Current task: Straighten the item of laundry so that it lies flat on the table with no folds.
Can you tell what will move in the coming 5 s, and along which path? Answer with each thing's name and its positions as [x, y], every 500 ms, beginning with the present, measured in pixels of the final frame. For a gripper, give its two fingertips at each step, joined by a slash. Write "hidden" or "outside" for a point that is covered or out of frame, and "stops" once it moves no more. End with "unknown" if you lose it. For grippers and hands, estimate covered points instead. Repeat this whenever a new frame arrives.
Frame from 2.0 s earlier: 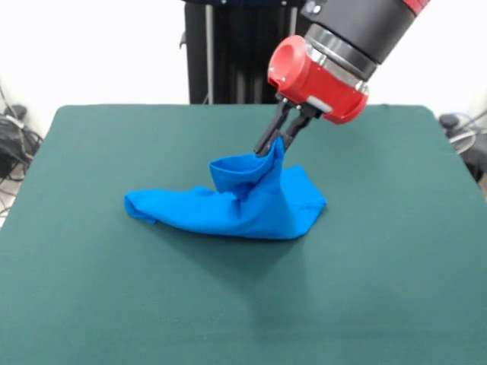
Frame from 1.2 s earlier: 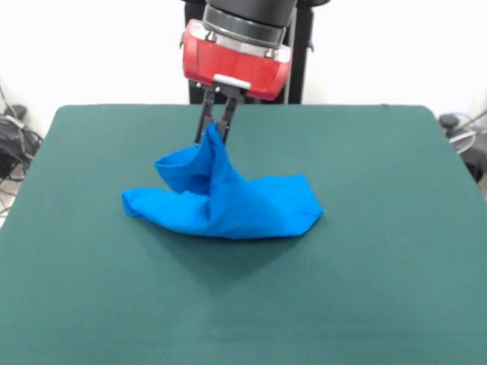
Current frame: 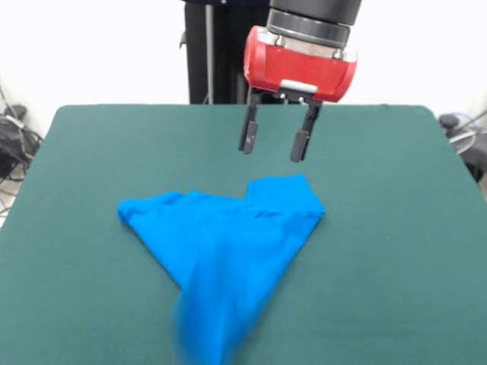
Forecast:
gripper: [293, 157]/[256, 152] [293, 164]/[255, 158] [311, 206]/[272, 200] [296, 232]/[257, 227] [258, 249]/[217, 242] [250, 255]/[210, 246] [266, 259]/[227, 251] [282, 266]/[243, 261] [289, 271]/[253, 269] [327, 269]/[292, 268] [357, 264]/[322, 264]

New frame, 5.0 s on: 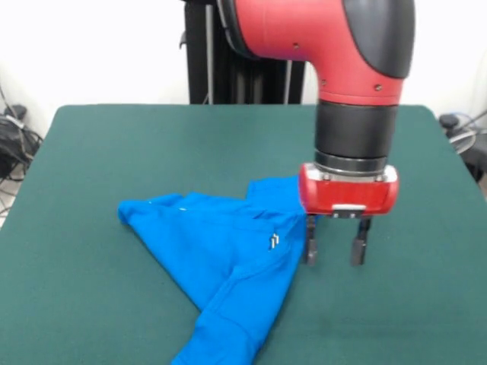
gripper: [357, 264]/[322, 264] [275, 254]/[240, 250] [241, 243]/[207, 238] [254, 247]/[220, 242] [255, 254]/[222, 250] [252, 261]/[220, 256] [253, 262]/[222, 258] [253, 263]/[222, 258] [261, 267]/[229, 263] [277, 280]/[243, 275] [269, 280]/[235, 275]

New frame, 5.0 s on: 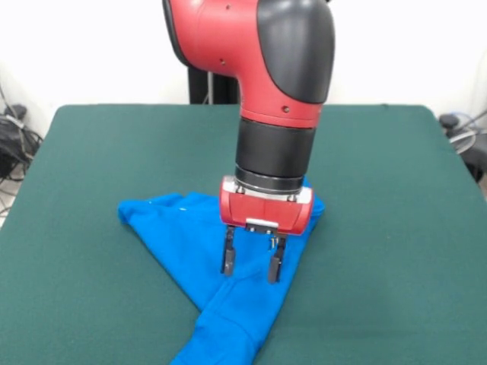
blue T-shirt: [230, 255] [230, 255] [230, 256] [231, 257] [232, 258] [236, 259] [251, 263] stops
gripper: [271, 280]/[237, 276] [250, 282]/[216, 277] [239, 287]/[206, 281] [263, 299]/[231, 294] [268, 307]/[237, 302] [272, 312]/[241, 305] [335, 328]/[301, 319] [448, 339]/[410, 330] [476, 358]/[432, 342] [391, 324]/[347, 305] [291, 295]/[249, 275]

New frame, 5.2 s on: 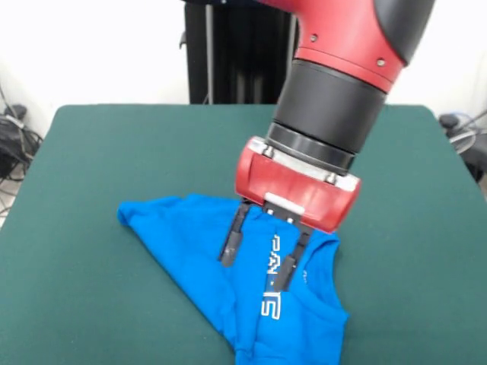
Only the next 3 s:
gripper: [277, 289]/[236, 269] [262, 263]/[224, 248] [273, 258]/[237, 246] [281, 266]/[244, 255] [286, 276]/[249, 266] [288, 274]/[252, 264] [290, 281]/[256, 271]

